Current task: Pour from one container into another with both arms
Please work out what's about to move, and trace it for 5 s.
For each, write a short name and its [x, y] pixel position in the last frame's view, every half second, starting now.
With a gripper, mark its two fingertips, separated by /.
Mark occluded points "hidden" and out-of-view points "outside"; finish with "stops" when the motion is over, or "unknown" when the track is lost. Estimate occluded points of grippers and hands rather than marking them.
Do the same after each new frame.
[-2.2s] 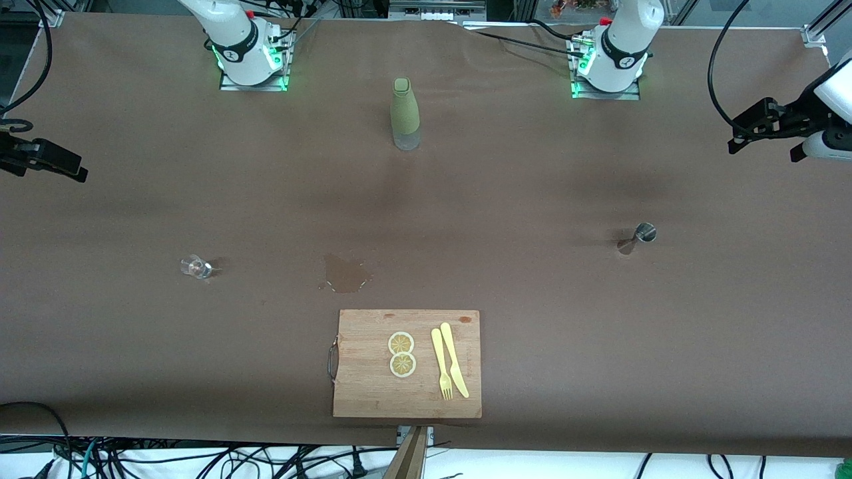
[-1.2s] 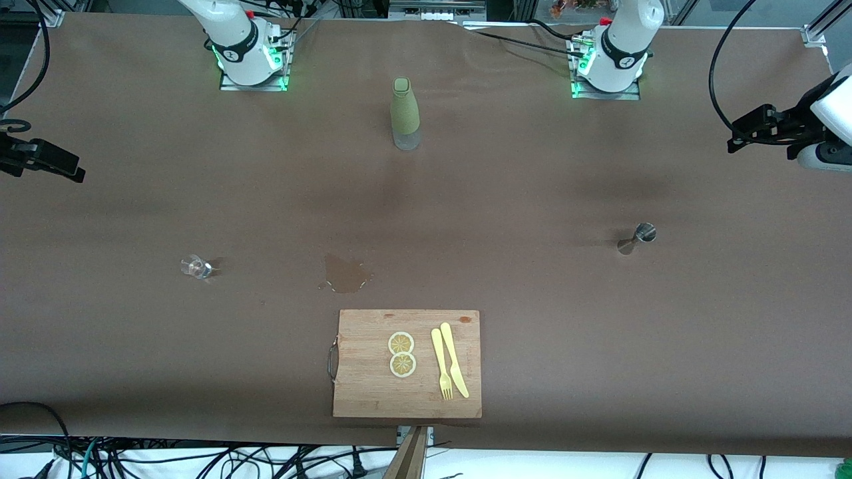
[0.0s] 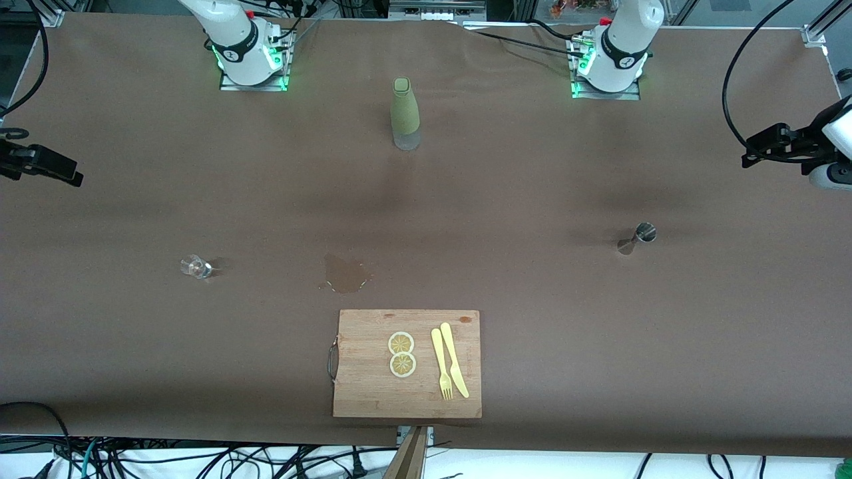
robot's left gripper: [746, 162]/[800, 168] [760, 178]/[813, 197] [748, 204]/[791, 230] [727, 226]/[751, 258] [699, 240]/[712, 275] [665, 238]/[669, 272] [643, 231]/[644, 265] [632, 229]/[631, 262] [630, 232]/[629, 259] [632, 232]/[631, 259] [630, 238]/[629, 252]
robot's right gripper: [20, 175]/[76, 181] [38, 195]/[91, 201] [72, 220]/[121, 224] [95, 235]/[142, 238] [96, 236]/[142, 238] [84, 247]/[131, 235] [98, 270]/[133, 245] [127, 277]/[147, 245] [149, 280]/[162, 244] [160, 293]/[174, 258] [174, 295]/[188, 260]

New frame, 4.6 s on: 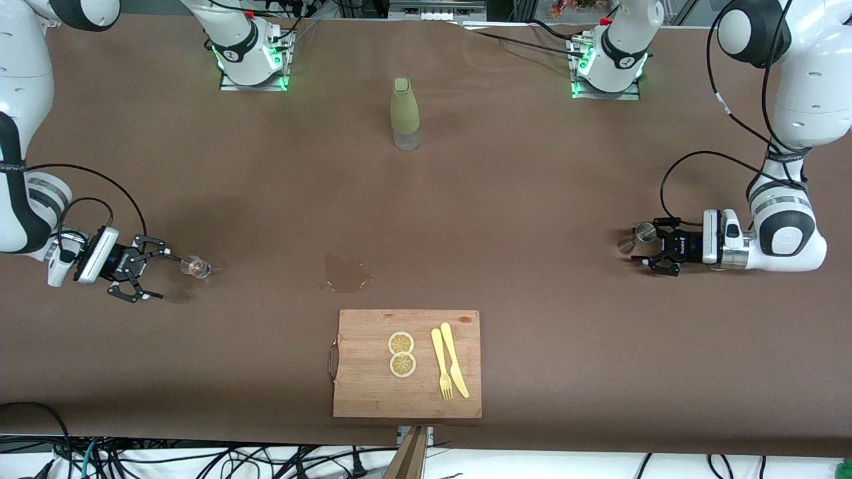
small clear glass cup: [197, 267] [201, 267] [204, 266] [204, 267] [205, 268] [205, 271] [205, 275] [210, 276] [217, 277] [233, 279] [258, 282]
steel jigger: [636, 239] [637, 243] [636, 247] [606, 253] [533, 256] [472, 253] [412, 251] [380, 251] [358, 253] [345, 254] [340, 254]
robot's left gripper: [632, 233]/[631, 258] [629, 240]/[629, 248] [635, 248]/[635, 255] [606, 250]/[605, 257] [521, 255]/[520, 263] [451, 252]/[450, 260] [409, 246]/[409, 254] [378, 249]/[378, 258] [360, 252]/[361, 260] [350, 251]/[352, 259] [346, 252]/[348, 259]
robot's right gripper: [164, 295]/[179, 261] [179, 292]/[192, 258] [188, 286]/[199, 252] [199, 286]/[209, 253] [211, 290]/[221, 256] [214, 290]/[223, 260] [219, 287]/[225, 269] [224, 286]/[229, 272] [236, 284]/[239, 275] [254, 288]/[256, 278] [281, 290]/[282, 280]

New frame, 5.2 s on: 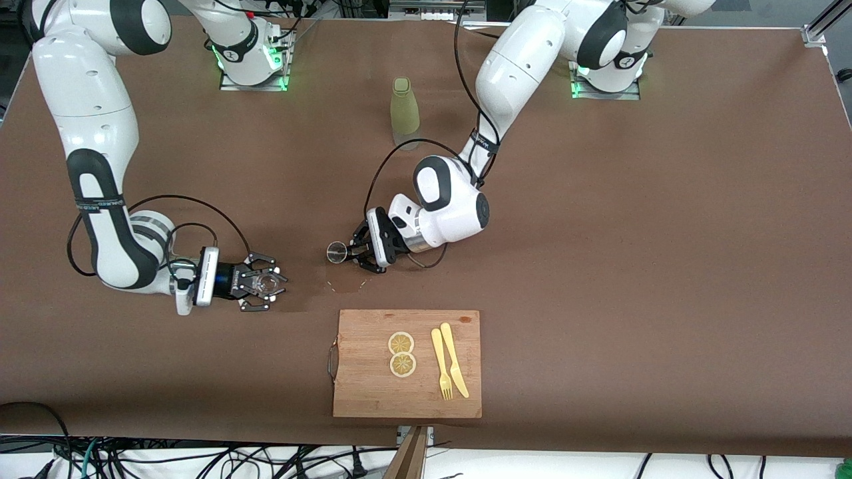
small clear glass cup: [269, 283] [277, 273] [286, 262] [286, 254] [294, 255] [307, 254] [313, 251] [316, 251] stops
robot's right gripper: [291, 289]/[292, 279] [317, 276]/[317, 266] [319, 264]/[318, 254] [310, 251]/[308, 241] [317, 251]/[315, 241] [326, 248]/[324, 237] [332, 246]/[330, 236] stops

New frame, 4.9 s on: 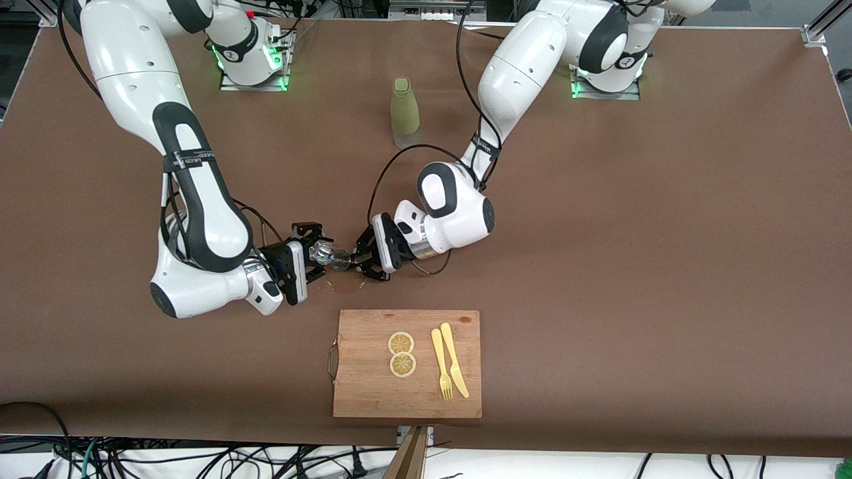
small clear glass cup: [322, 253] [324, 252] [323, 252] [309, 257] [278, 264] [240, 265] [224, 262] [220, 257] [221, 246] stops
steel jigger: [342, 262] [342, 262] [342, 262] [342, 264] [379, 278] [457, 272] [536, 259] [613, 253] [631, 255] [639, 255] [641, 257]
robot's left gripper: [346, 260]/[348, 268] [347, 260]/[349, 268] [347, 260]/[348, 268] [345, 259]/[347, 267] [376, 279]/[377, 288] [446, 266]/[444, 275] [546, 246]/[542, 253] [610, 249]/[607, 256] [624, 250]/[622, 257] [634, 253]/[632, 260] [635, 248]/[630, 266]
robot's right gripper: [334, 246]/[334, 237] [339, 243]/[339, 234] [334, 247]/[332, 237] [329, 252]/[327, 242] [298, 264]/[296, 255] [263, 270]/[262, 261] [238, 267]/[238, 258] [242, 263]/[242, 253] [244, 247]/[242, 238] [247, 244]/[244, 232] [247, 250]/[240, 223]

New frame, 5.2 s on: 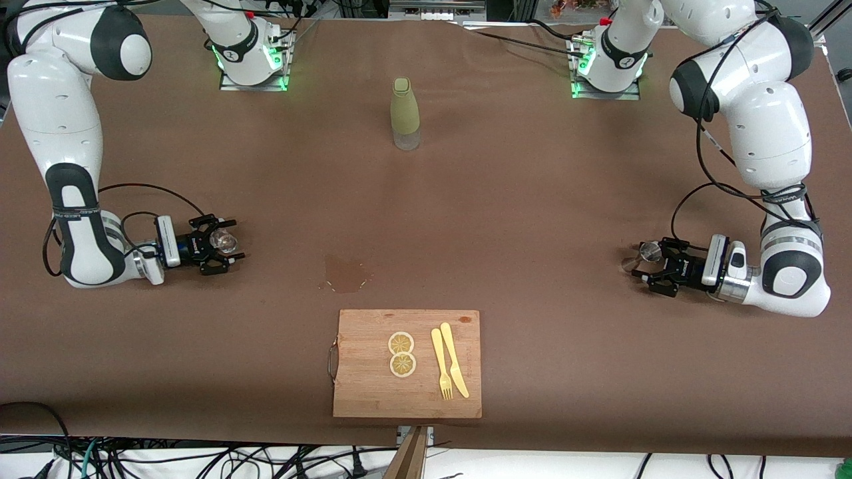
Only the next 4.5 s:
robot's left gripper: [638, 247]/[631, 271] [705, 274]/[704, 306] [796, 260]/[798, 303] [819, 225]/outside [792, 201]/[847, 241] [749, 168]/[804, 183] [739, 159]/[792, 170] stops
robot's right gripper: [244, 253]/[236, 222] [224, 258]/[217, 227] [188, 272]/[184, 237] [153, 281]/[154, 243] [128, 275]/[139, 240] [81, 240]/[117, 216] [71, 182]/[118, 177] [58, 165]/[108, 163] [5, 149]/[64, 149] [25, 143]/[83, 143]

